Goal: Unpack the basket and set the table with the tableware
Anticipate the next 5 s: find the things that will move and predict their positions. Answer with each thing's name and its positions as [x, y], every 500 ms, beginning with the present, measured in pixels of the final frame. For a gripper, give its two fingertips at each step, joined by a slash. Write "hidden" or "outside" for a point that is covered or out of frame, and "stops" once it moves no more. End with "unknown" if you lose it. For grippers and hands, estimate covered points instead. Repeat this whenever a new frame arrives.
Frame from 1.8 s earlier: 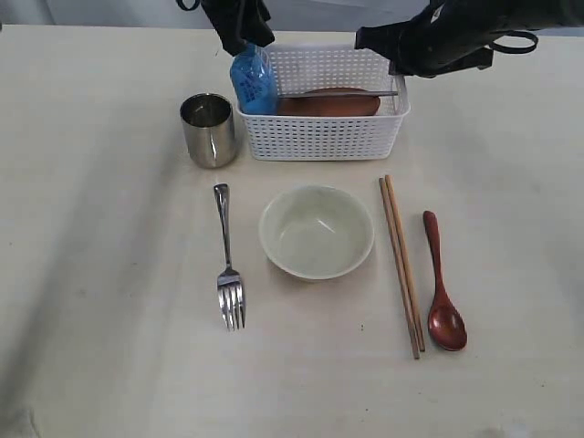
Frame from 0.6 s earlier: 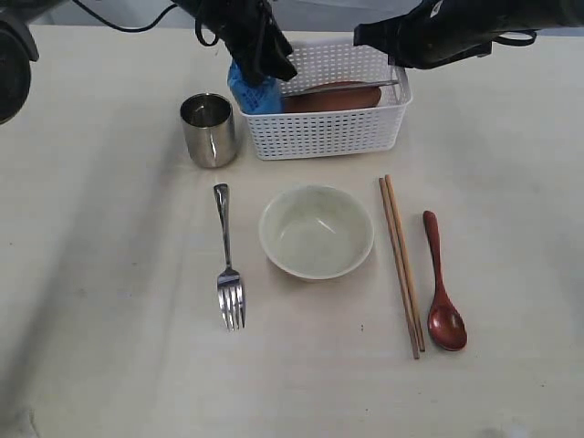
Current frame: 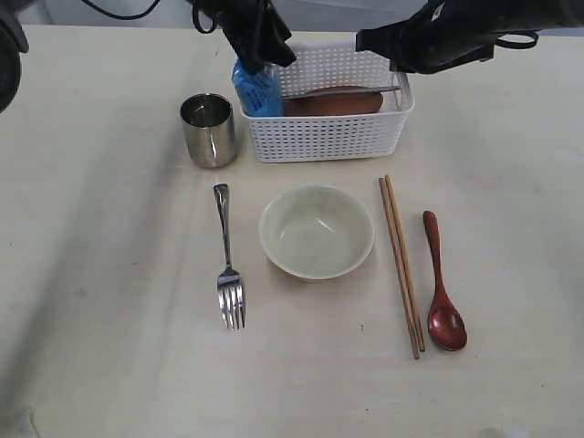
white plastic basket: [327, 103] [326, 106] [325, 108] [325, 108] [325, 108] [325, 108] [320, 107] [308, 105] stops
blue snack packet: [258, 95] [259, 90] [259, 86] [259, 86] [260, 84] [261, 83] [257, 83] [244, 82] stops
steel table knife: [328, 93] [327, 97] [326, 100] [326, 100] [325, 100] [325, 99] [321, 97] [306, 78] [301, 41] [322, 25] [314, 16]
brown wooden plate: [331, 105] [330, 109] [328, 112] [328, 112] [328, 114] [327, 115] [324, 114] [314, 110] stops
robot's left gripper: [290, 38]/[294, 62] [286, 15]/[293, 39] outside outside outside outside outside outside outside outside outside
robot's right gripper: [396, 64]/[398, 64] [383, 70]/[412, 70] [370, 50]/[388, 30] [353, 101]/[358, 81] [348, 110]/[353, 89] [348, 111]/[350, 103] [341, 106]/[343, 99] [332, 97]/[334, 89] [318, 62]/[320, 58] [350, 36]/[350, 31] [361, 32]/[361, 27]

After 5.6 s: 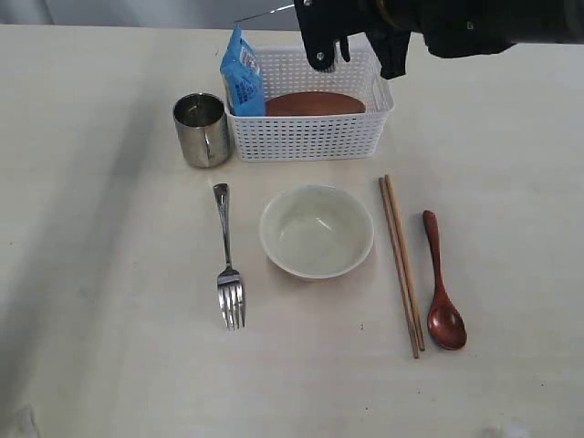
steel table knife: [306, 4] [317, 11] [325, 18] [326, 23] [325, 24] [324, 25] [325, 26] [324, 25] [321, 23] [278, 3] [224, 0]
robot's left gripper: outside outside/[256, 5] outside/[262, 25] [273, 11]/[280, 51] [297, 2]/[301, 43] [306, 18]/[311, 56] [311, 49]/[311, 53] [311, 52]/[311, 56] [316, 51]/[316, 51] [288, 17]/[288, 17] [286, 0]/[286, 0]
robot's right gripper: outside [361, 21]/[359, 15] [368, 33]/[369, 26] [373, 35]/[374, 28] [372, 39]/[373, 32] [364, 38]/[365, 31] [364, 38]/[365, 29] [364, 38]/[365, 29] [355, 57]/[364, 5] [359, 27]/outside outside

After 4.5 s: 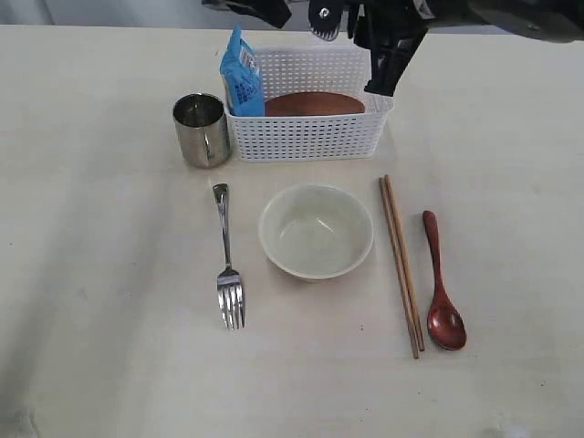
steel table knife: [278, 3] [224, 0] [169, 2] [95, 46] [5, 69] [0, 59] hidden [0, 151] [106, 167] [152, 200] [156, 239]
robot's left gripper: [288, 17]/[288, 17] [286, 0]/[286, 0] outside [164, 15]/[165, 15] [32, 71]/[32, 71] [0, 105]/[0, 105] outside [21, 182]/[21, 182] [119, 165]/[119, 165] [180, 208]/[180, 208] [181, 252]/[181, 252]
robot's right gripper: [359, 27]/outside outside outside outside outside stops

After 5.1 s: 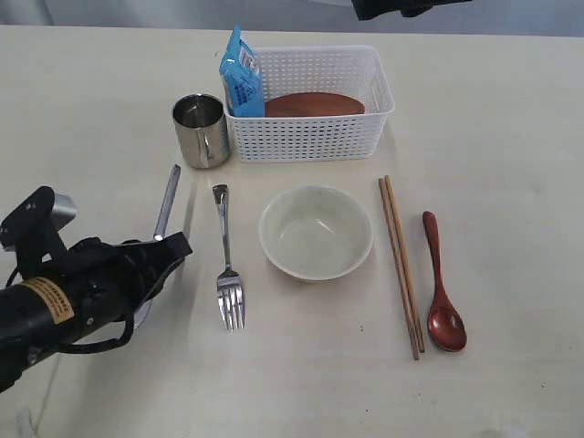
steel table knife: [157, 247] [172, 259] [177, 269] [183, 272] [196, 275] [201, 276] stops
robot's left gripper: [186, 257]/[186, 256] [197, 277]/[197, 276] [204, 280]/[204, 279] [203, 284]/[203, 284] [198, 288]/[209, 282] [177, 263]/[210, 255] [154, 111]/[160, 113] [138, 66]/[138, 66] [129, 70]/[129, 70] [131, 74]/[132, 75] [128, 77]/[128, 77]
robot's right gripper: outside outside outside outside outside outside outside outside [349, 23]/outside [306, 32]/[360, 12] [220, 70]/[272, 56]

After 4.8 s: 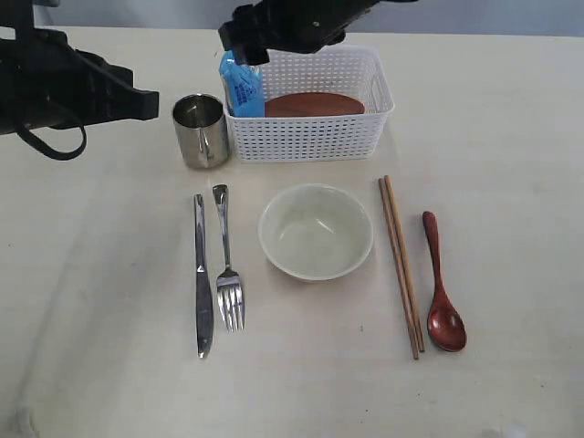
blue snack packet: [244, 82] [244, 81] [245, 76] [247, 57] [276, 48] [416, 83] [470, 138] [460, 149] stops
robot's right gripper: [240, 55]/[293, 42] [201, 79]/[252, 63] [216, 79]/[241, 72] [226, 62]/[227, 62] outside [446, 5]/[447, 5] [458, 104]/[459, 104] [425, 120]/[433, 120] [410, 55]/[442, 52] [378, 72]/[388, 35] [380, 96]/[363, 63]

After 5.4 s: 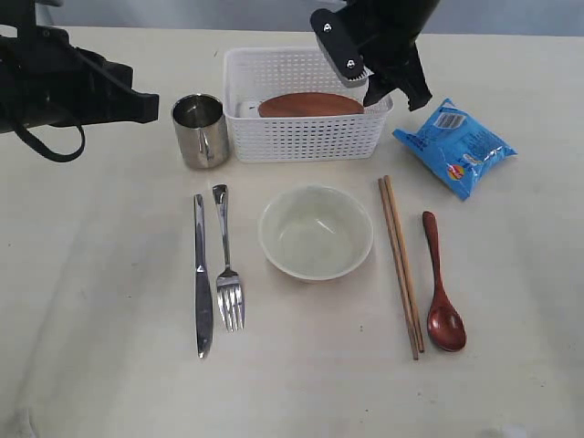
white plastic basket: [308, 104] [308, 104] [309, 108] [303, 99] [298, 89] [299, 87] [299, 86] [299, 86] [296, 83] [286, 77] [277, 70]
brown wooden plate: [312, 109] [312, 109] [314, 112] [303, 99] [294, 86] [297, 50] [327, 19] [394, 62] [422, 138] [402, 137] [381, 136]
robot's right gripper: [369, 104]/[351, 73] [367, 116]/[345, 86] [364, 131]/[342, 105] [346, 120]/[339, 110] [339, 101]/[336, 96] [342, 50]/[339, 45] [380, 26]/[376, 20] [498, 78]/[494, 71] [496, 146]/[492, 140] [474, 142]/[469, 137] [432, 126]/[428, 121]

